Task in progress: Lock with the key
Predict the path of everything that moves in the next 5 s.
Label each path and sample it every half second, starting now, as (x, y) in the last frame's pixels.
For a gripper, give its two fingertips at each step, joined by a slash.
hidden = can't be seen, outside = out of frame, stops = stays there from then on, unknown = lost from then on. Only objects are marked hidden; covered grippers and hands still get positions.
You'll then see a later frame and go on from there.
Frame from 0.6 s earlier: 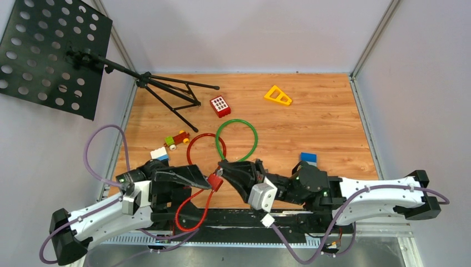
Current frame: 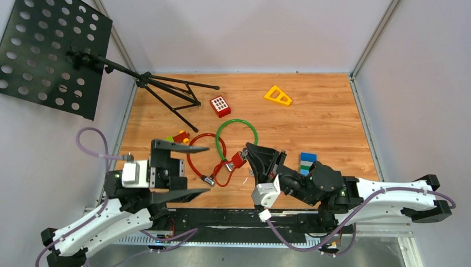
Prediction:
red cable padlock: (230, 167) (231, 170) (232, 173) (232, 176) (233, 179) (234, 182) (234, 182) (233, 181) stops
silver padlock key: (244, 153) (244, 157) (243, 161) (242, 165) (241, 168) (240, 172) hidden hidden hidden hidden hidden
robot's left gripper: (210, 150)/(211, 186) (233, 144)/(236, 169) (240, 156)/(235, 182) (245, 166)/(241, 181) (245, 173)/(242, 180) (244, 175)/(242, 180) (245, 175)/(243, 180) (245, 182)/(244, 187) (245, 189)/(244, 193) (234, 171)/(234, 176) (227, 166)/(227, 170)
robot's right gripper: (244, 148)/(245, 145) (245, 158)/(245, 156) (242, 162)/(242, 161) (241, 163)/(241, 162) (238, 164)/(238, 163) (237, 164)/(237, 163) (238, 162)/(238, 161) (240, 139)/(241, 138) (270, 119)/(272, 116) (248, 162)/(250, 154) (244, 178)/(244, 170)

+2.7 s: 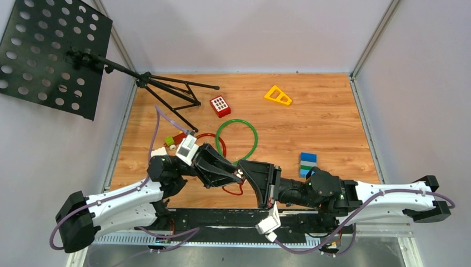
red cable padlock: (234, 183) (233, 182) (233, 181) (232, 180) (232, 179) (231, 177) (231, 176) (230, 175) stops
robot's left gripper: (246, 175)/(243, 180) (244, 172)/(243, 177) (245, 196)/(244, 200) (238, 177)/(238, 182) (232, 173)/(231, 178) (225, 167)/(223, 170) (236, 166)/(235, 170) (246, 167)/(245, 171) (244, 163)/(244, 167) stops
robot's right gripper: (237, 163)/(238, 162) (236, 159)/(236, 157) (274, 109)/(275, 109) (259, 144)/(263, 135) (249, 179)/(249, 175) (238, 177)/(238, 169) (241, 179)/(242, 174) (248, 170)/(249, 165) (246, 175)/(247, 170) (243, 170)/(243, 167) (242, 170)/(242, 167)

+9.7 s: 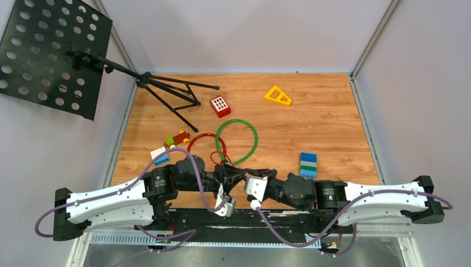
robot's right gripper: (243, 177)/(244, 171) (241, 189)/(241, 184) (242, 188)/(242, 183) (241, 181)/(242, 176) (242, 177)/(243, 172) (244, 177)/(244, 173) (243, 175)/(244, 171) (242, 175)/(243, 172) (242, 175)/(244, 172) (244, 174)/(245, 173) (248, 172)/(249, 172)

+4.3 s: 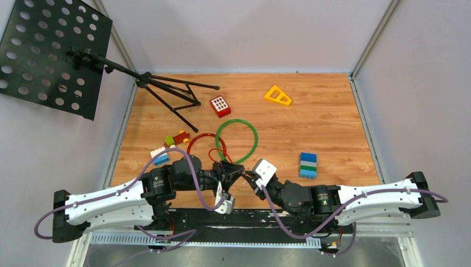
robot's right gripper: (243, 175)/(245, 172) (246, 174)/(246, 173) (255, 169)/(255, 168) (248, 178)/(250, 173) (238, 176)/(240, 170) (241, 175)/(243, 169) (242, 174)/(243, 171) (241, 172)/(242, 171) (241, 172)/(242, 171) (243, 171)/(244, 170) (250, 167)/(255, 163)

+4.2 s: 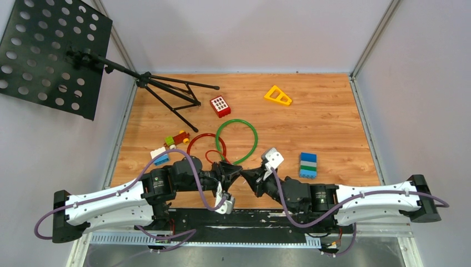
silver padlock key: hidden hidden hidden hidden hidden hidden hidden (247, 171) (248, 172) (244, 166) (231, 146)
robot's left gripper: (241, 170)/(241, 174) (242, 169)/(242, 173) (242, 169)/(242, 173) (242, 170)/(241, 174) (241, 169)/(240, 173) (240, 168)/(239, 172) (243, 169)/(242, 173) (244, 171)/(243, 174) (246, 175)/(246, 179) (243, 164)/(242, 168) (224, 124)/(227, 127)
robot's right gripper: (242, 171)/(242, 171) (244, 170)/(249, 167) (245, 170)/(250, 165) (242, 173)/(243, 172) (240, 173)/(241, 172) (240, 171)/(240, 170) (244, 173)/(244, 172) (246, 174)/(246, 174) (249, 181)/(249, 180) (254, 187)/(256, 175) (257, 183)/(263, 170)

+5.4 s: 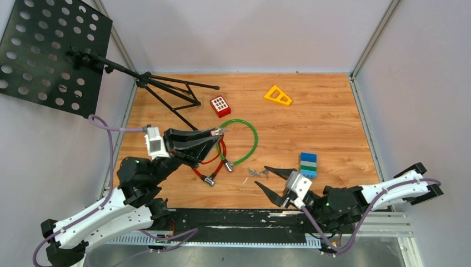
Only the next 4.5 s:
red cable padlock: (213, 148) (219, 156) (225, 164) (225, 165) (228, 166) (229, 162) (229, 159) (228, 160) (227, 163) (227, 164)
silver padlock key: (222, 131) (227, 143) (232, 155) (233, 157) (233, 157) (233, 153) (233, 151) (232, 152) (231, 154) (233, 156)
robot's left gripper: (220, 130)/(222, 134) (234, 149)/(233, 153) (230, 153)/(230, 157) (232, 155)/(231, 159) (231, 155)/(231, 160) (236, 154)/(236, 166) (237, 152)/(237, 171) (236, 151)/(236, 171) (236, 154)/(236, 164) (237, 158)/(237, 162)
robot's right gripper: (255, 181)/(263, 168) (229, 180)/(238, 166) (228, 167)/(232, 159) (224, 169)/(224, 168) (231, 167)/(232, 166) (230, 165)/(231, 164) (230, 164)/(231, 163) (230, 166)/(230, 165) stops

